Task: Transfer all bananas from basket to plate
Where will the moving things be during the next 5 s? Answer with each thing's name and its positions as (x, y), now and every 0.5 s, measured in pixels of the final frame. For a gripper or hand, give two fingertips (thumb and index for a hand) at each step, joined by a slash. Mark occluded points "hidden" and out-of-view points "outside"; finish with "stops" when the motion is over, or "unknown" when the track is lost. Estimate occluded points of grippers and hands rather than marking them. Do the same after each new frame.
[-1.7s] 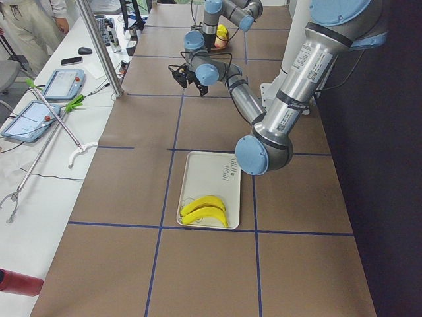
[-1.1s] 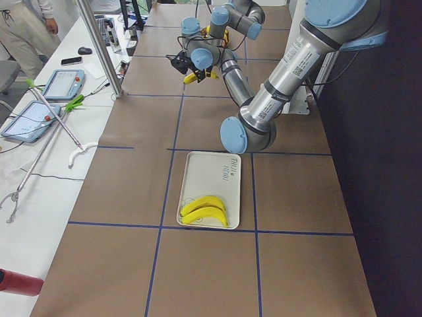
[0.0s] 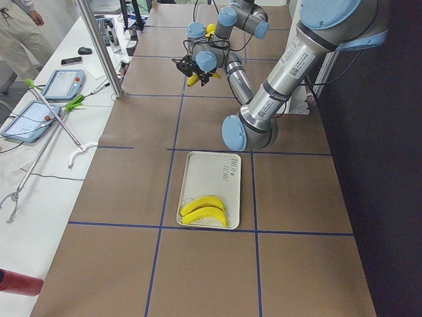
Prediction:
yellow banana: (202, 76) (205, 76) (205, 81) (203, 93) (201, 106) (204, 134) (208, 166) (204, 180) (201, 186) stops
human hand on the left: outside (11, 43)/(13, 48) (26, 37)/(29, 42) (32, 35)/(34, 40) (37, 33)/(39, 38) (35, 33)/(37, 39) (32, 35)/(33, 41) (34, 37)/(36, 43) (33, 41)/(35, 46) (26, 48)/(28, 53) (25, 42)/(27, 47)
human hand on the right: (37, 22)/(40, 26) (44, 17)/(48, 21) (48, 12)/(52, 16) (49, 12)/(52, 16) (50, 12)/(53, 15) (51, 12)/(54, 16) (53, 13)/(56, 16) outside outside outside outside
robot's left gripper: (202, 85)/(191, 77) (199, 85)/(194, 81) (199, 85)/(194, 81) (198, 94)/(194, 90) (193, 109)/(189, 105) (196, 137)/(193, 133) (199, 169)/(197, 164) (193, 187)/(191, 179) (192, 178)/(186, 160) (192, 168)/(186, 150) (192, 168)/(186, 150)
robot's right gripper: (210, 76)/(209, 71) (211, 76)/(210, 71) (212, 74)/(211, 68) (216, 66)/(213, 57) (212, 53)/(209, 45) (204, 43)/(201, 34) (203, 34)/(199, 25) (205, 31)/(200, 23) (208, 30)/(203, 22) (215, 29)/(211, 22) (215, 33)/(213, 27)

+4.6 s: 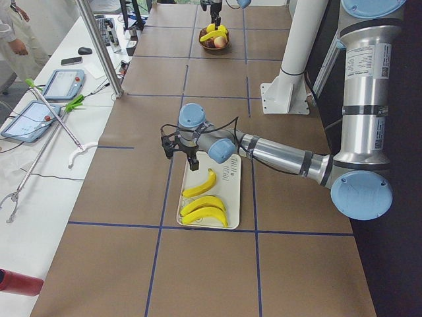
yellow banana: (213, 35) (213, 35) (213, 35) (213, 35) (213, 35) (211, 40) (209, 47) (209, 55) (211, 64) (211, 69) (211, 69)
human hand on the left: (25, 49)/(27, 54) (26, 40)/(28, 45) (26, 31)/(28, 35) (23, 26)/(25, 30) (9, 35)/(11, 40) (11, 44)/(13, 49) (18, 52)/(18, 58) (16, 60)/(16, 65) (2, 65)/(1, 69) outside outside
robot's left gripper: (192, 168)/(186, 150) (192, 168)/(186, 150) (192, 168)/(186, 150) (192, 168)/(186, 150) (192, 168)/(186, 150) (191, 163)/(186, 145) (189, 136)/(185, 117) (195, 100)/(189, 83) (204, 82)/(197, 67) (207, 76)/(199, 61) (205, 74)/(200, 63)
robot's right gripper: (216, 30)/(213, 23) (215, 33)/(213, 28) (216, 34)/(215, 30) (217, 35)/(217, 32) (218, 32)/(217, 30) (215, 28)/(214, 26) (210, 41)/(210, 40) (213, 55)/(211, 53) (214, 63)/(212, 62) (216, 67)/(214, 66) (217, 68)/(216, 66)

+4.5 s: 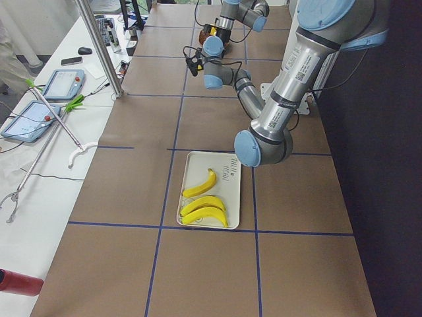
yellow banana: (211, 69) (211, 69) (211, 69) (209, 83) (206, 112) (207, 142) (210, 160) hidden hidden hidden (211, 153)
robot's left gripper: (207, 76)/(199, 61) (206, 74)/(199, 63) (203, 72)/(200, 67) (200, 83)/(197, 78) (191, 116)/(187, 111) (198, 154)/(195, 149) (200, 168)/(197, 158) (191, 181)/(192, 163) (186, 207)/(193, 187) (195, 230)/(202, 207) (199, 236)/(204, 212)
robot's right gripper: (216, 67)/(214, 65) (217, 68)/(215, 66) (218, 67)/(216, 66) (217, 58)/(214, 55) (209, 47)/(208, 43) (206, 41)/(203, 35) (204, 32)/(200, 25) (204, 20)/(199, 13) (208, 6)/outside outside outside

